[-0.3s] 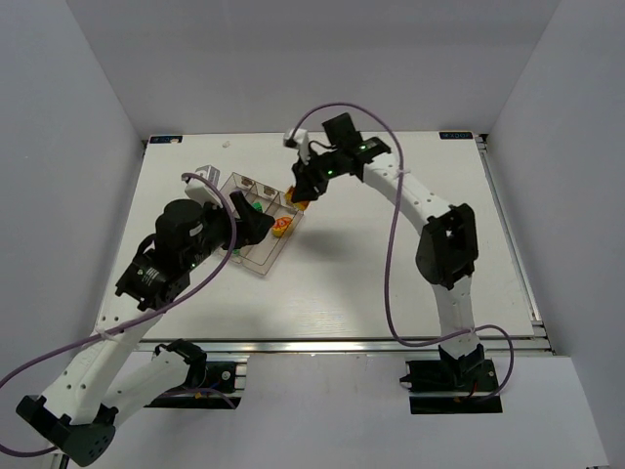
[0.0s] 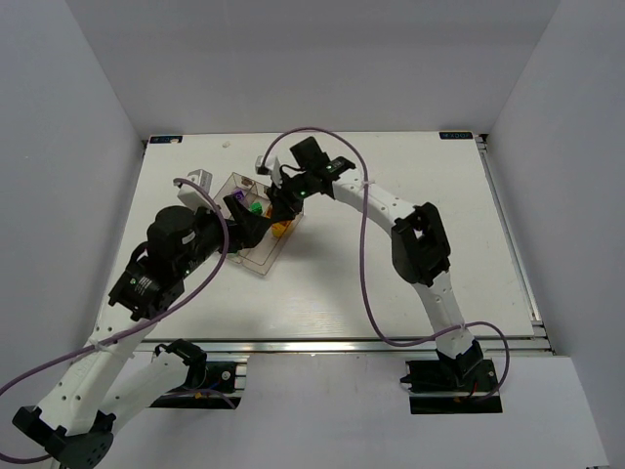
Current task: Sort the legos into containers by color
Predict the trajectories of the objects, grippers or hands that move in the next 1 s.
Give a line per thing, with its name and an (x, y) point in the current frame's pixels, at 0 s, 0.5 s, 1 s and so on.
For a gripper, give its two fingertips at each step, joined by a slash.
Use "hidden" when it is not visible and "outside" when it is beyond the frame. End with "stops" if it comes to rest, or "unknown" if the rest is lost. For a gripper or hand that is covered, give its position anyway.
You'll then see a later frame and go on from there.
yellow lego brick: (276, 220) (266, 244) (262, 256)
robot's right gripper: (271, 220)/(273, 212) (255, 234)/(260, 214) (302, 187)/(320, 172)

